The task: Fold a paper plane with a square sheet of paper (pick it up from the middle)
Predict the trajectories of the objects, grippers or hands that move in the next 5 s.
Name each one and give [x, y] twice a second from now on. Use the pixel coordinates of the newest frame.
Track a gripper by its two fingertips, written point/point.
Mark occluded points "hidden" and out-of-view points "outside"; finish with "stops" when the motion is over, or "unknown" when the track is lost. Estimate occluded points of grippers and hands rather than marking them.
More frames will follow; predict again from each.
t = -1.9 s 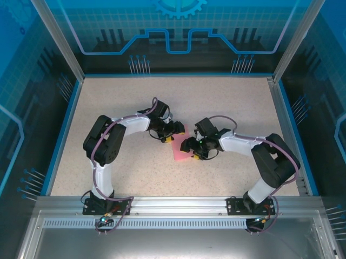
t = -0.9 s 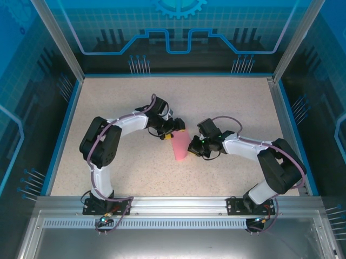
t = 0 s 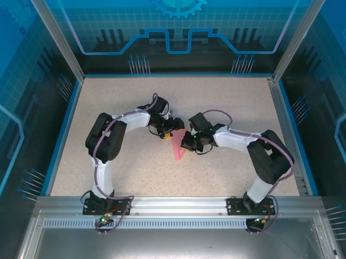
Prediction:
robot's left gripper: [172, 135]/[183, 130] [172, 136]/[183, 130] [172, 136]/[183, 130] [172, 136]/[183, 130] [172, 136]/[183, 130] [171, 136]/[182, 130] [171, 135]/[182, 130] [163, 132]/[173, 125] [167, 130]/[174, 125] [170, 135]/[175, 132] [170, 136]/[174, 133]
robot's right gripper: [182, 147]/[182, 147] [176, 145]/[176, 145] [177, 145]/[177, 145] [177, 145]/[177, 146] [177, 146]/[177, 146] [176, 146]/[176, 146] [176, 145]/[177, 146] [173, 145]/[177, 147] [173, 146]/[176, 147] stops

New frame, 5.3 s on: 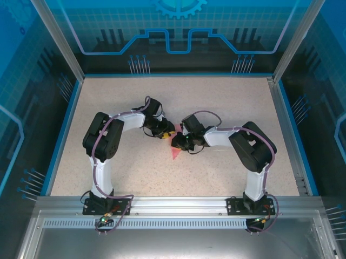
robot's left gripper: [170, 136]/[174, 133] [170, 135]/[174, 133] [170, 136]/[174, 133] [169, 138]/[172, 136] [172, 144]/[175, 142] [171, 145]/[174, 143] [172, 144]/[173, 143] [172, 143]/[172, 142] [171, 144]/[172, 144] stops

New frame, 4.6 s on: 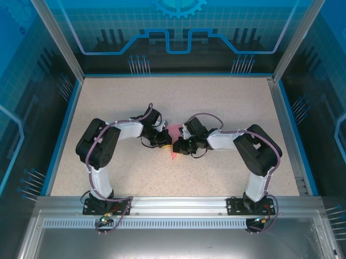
robot's left gripper: [171, 145]/[172, 145] [171, 145]/[172, 145] [171, 145]/[172, 144] [171, 145]/[172, 144] [171, 145]/[172, 144] [171, 145]/[172, 145] [171, 145]/[172, 144] [171, 145]/[172, 144] [170, 145]/[172, 144] [169, 140]/[171, 139] [169, 138]/[170, 138]

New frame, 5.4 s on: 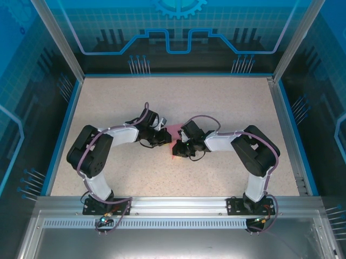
robot's right gripper: [173, 154]/[174, 154] [173, 154]/[174, 154] [174, 148]/[175, 148] [176, 149]/[177, 149] [179, 142]/[180, 142] [180, 137]/[182, 138] [183, 138]/[184, 138] [177, 137]/[178, 137] [176, 147]/[177, 148] [179, 144]/[180, 144] [182, 141]/[182, 141]

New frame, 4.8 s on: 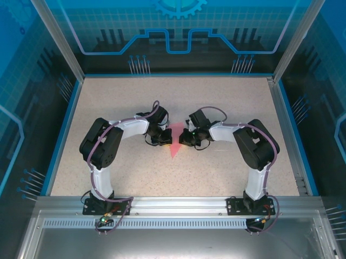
robot's left gripper: [169, 144]/[170, 144] [169, 144]/[170, 144] [169, 144]/[170, 144] [169, 144]/[170, 144] [169, 141]/[171, 140] [174, 154]/[174, 154] stops
robot's right gripper: [180, 143]/[181, 143] [182, 141]/[182, 141] [182, 140]/[183, 140] [189, 134]/[189, 134] [190, 127]/[191, 128] [179, 140]/[181, 140] [176, 146]/[177, 146] [175, 148]/[176, 148] [175, 149]/[176, 149] [180, 140]/[181, 141] [187, 127]/[190, 128]

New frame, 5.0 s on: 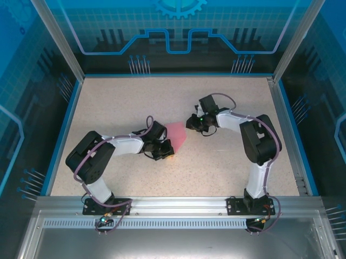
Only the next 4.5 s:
pink paper sheet: [175, 137] [175, 137] [175, 137] [175, 137] [174, 137] [174, 137] [173, 136] [174, 134] [177, 134] [182, 134]
robot's left gripper: [172, 155]/[173, 155] [175, 142]/[177, 141] [169, 145]/[169, 145] [169, 145]/[169, 145] [168, 145]/[169, 144] [165, 145]/[168, 143] [164, 144]/[167, 143] [158, 143]/[163, 140] [143, 139]/[156, 131] [142, 130]/[157, 126]
robot's right gripper: [187, 127]/[190, 128] [185, 132]/[193, 135] [180, 137]/[187, 140] [179, 137]/[186, 140] [178, 136]/[185, 140] [177, 136]/[185, 139] [178, 135]/[185, 139] [174, 136]/[177, 137] [181, 127]/[181, 128] [182, 127]/[183, 127]

